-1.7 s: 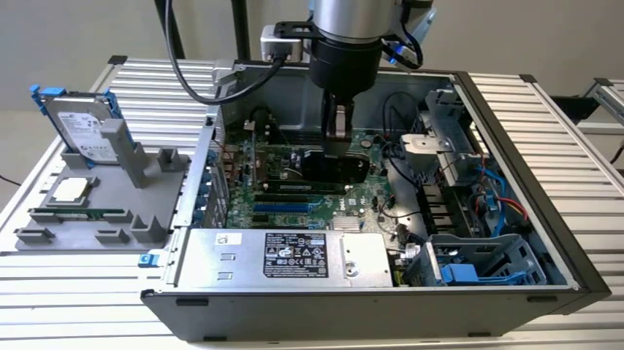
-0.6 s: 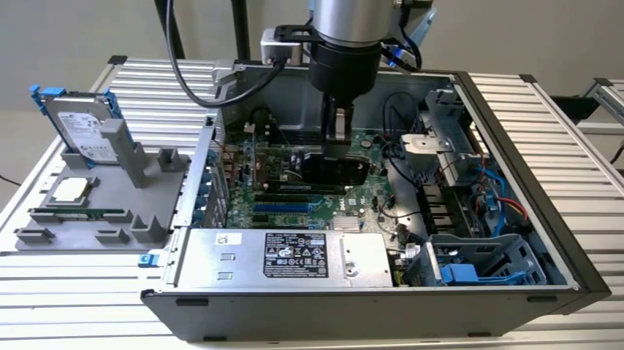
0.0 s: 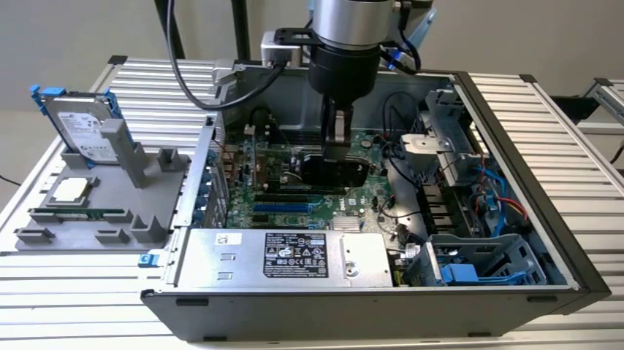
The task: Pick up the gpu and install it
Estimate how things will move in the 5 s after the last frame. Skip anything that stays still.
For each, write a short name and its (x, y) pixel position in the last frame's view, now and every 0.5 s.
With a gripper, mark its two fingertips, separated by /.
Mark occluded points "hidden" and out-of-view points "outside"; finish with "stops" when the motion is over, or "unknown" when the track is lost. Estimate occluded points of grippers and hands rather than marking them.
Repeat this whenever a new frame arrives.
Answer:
graphics card with black cooler: (314, 170) (313, 172) (313, 172) (313, 172) (312, 173) (311, 174) (309, 175) (304, 177) (299, 178) (295, 180) (292, 181)
gripper: (327, 166)/(327, 166) (327, 168)/(327, 168) (327, 168)/(327, 168) (327, 168)/(327, 168) (327, 169)/(327, 169) (326, 170)/(326, 170) (323, 172)/(323, 172) (319, 174)/(319, 174) (314, 175)/(314, 175) (308, 177)/(308, 177) (306, 180)/(306, 180)

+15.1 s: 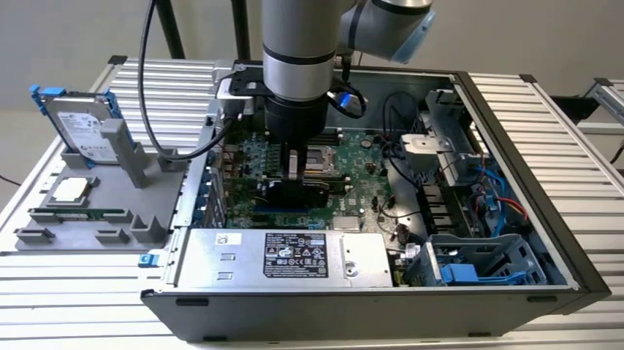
gripper: (291, 192)/(291, 192) (291, 193)/(291, 193) (289, 193)/(289, 193) (289, 193)/(289, 193) (289, 194)/(289, 194) (289, 196)/(289, 196) (289, 196)/(289, 196) (289, 198)/(289, 198) (288, 199)/(288, 199) (288, 199)/(288, 199) (289, 174)/(288, 217)

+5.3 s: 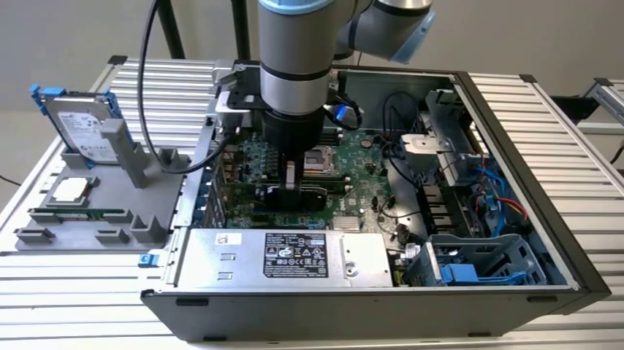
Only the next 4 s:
gripper: (289, 174)/(288, 217) (290, 165)/(289, 209) (290, 155)/(289, 199) (290, 180)/(290, 180) stops

